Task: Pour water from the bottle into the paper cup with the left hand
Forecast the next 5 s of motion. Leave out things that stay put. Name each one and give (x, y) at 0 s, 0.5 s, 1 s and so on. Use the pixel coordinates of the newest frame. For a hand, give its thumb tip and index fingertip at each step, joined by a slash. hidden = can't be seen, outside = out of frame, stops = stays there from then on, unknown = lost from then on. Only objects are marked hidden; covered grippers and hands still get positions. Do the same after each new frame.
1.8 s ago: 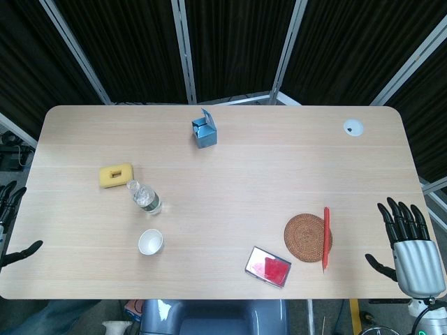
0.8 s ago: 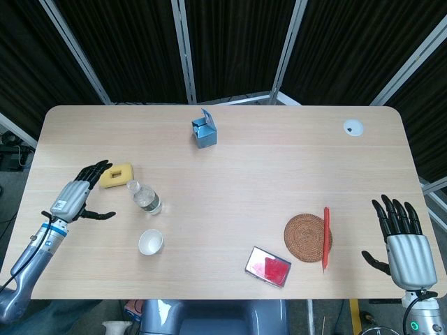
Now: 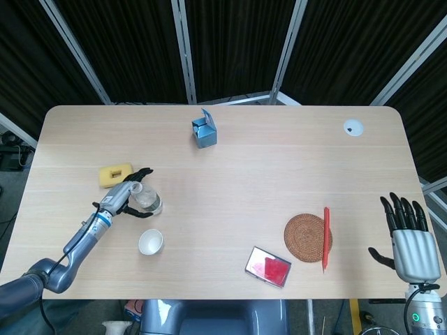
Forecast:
clear plastic water bottle: (147, 198) (150, 197) (149, 194) (127, 186) (113, 197) (110, 208) (118, 211) (121, 213) (118, 211) (118, 209) (117, 207)
left robot hand: (153, 214)/(153, 170) (158, 209)/(158, 172) (160, 205)/(161, 184) (138, 200)/(141, 183) (119, 211)/(125, 190) (112, 221)/(122, 197) (115, 223)/(130, 201) (116, 223)/(134, 201) (115, 220)/(133, 200) stops
right robot hand: (369, 248)/(381, 198) (371, 247)/(384, 197) (372, 247)/(385, 196) (370, 249)/(383, 198) (371, 250)/(384, 199) (372, 250)/(386, 199) (375, 249)/(389, 198) stops

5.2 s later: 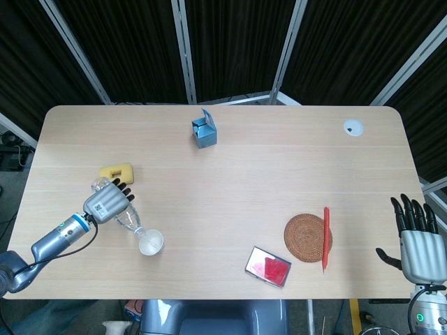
clear plastic water bottle: (117, 207) (116, 205) (116, 205) (118, 206) (123, 205) (131, 196) (145, 190) (151, 191) (154, 196) (153, 200) (152, 203)
left robot hand: (115, 216)/(134, 197) (114, 215)/(133, 196) (114, 215)/(134, 196) (116, 216)/(135, 196) (121, 216)/(139, 196) (138, 210)/(145, 191) (156, 203)/(158, 187) (162, 202)/(164, 187) (163, 205)/(166, 190) (163, 209)/(167, 186) (161, 216)/(161, 172)

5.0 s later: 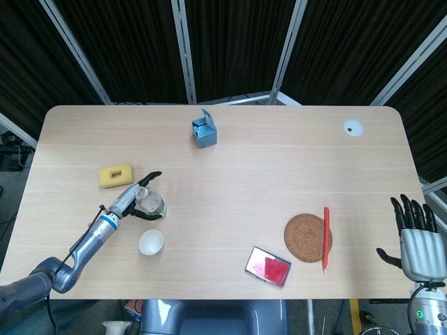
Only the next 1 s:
left robot hand: (161, 216)/(161, 172) (149, 214)/(148, 169) (119, 216)/(117, 166)

